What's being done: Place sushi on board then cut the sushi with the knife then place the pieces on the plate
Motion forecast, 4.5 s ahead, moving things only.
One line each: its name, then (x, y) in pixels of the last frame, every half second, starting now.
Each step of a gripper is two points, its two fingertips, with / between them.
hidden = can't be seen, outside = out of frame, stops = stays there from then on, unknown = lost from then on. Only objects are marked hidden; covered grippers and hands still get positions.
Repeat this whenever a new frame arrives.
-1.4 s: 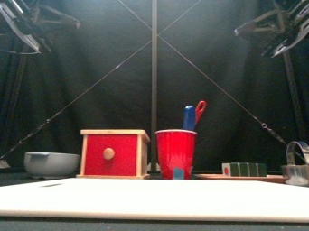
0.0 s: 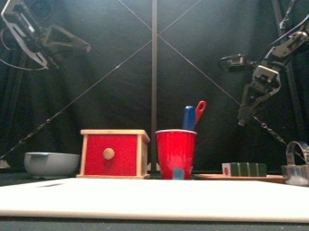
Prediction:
green toy sushi roll: (244, 169) (244, 169) (244, 169) (244, 169) (245, 169) (241, 151) (245, 134) (248, 123) (224, 124) (196, 131)
robot's left gripper: (80, 49)/(80, 49) (81, 55)/(81, 54) (81, 55)/(81, 55) (80, 58)/(80, 58) (79, 60)/(79, 59) (78, 62)/(77, 62) (76, 63)/(76, 63) (72, 69)/(72, 69) stops
robot's right gripper: (236, 118)/(237, 124) (241, 139)/(233, 139) (240, 155)/(231, 156) (241, 168)/(232, 170) (239, 171)/(233, 173) (229, 148)/(231, 153) (229, 127)/(239, 135) (231, 117)/(248, 130) (199, 110)/(223, 126) (170, 120)/(202, 131)

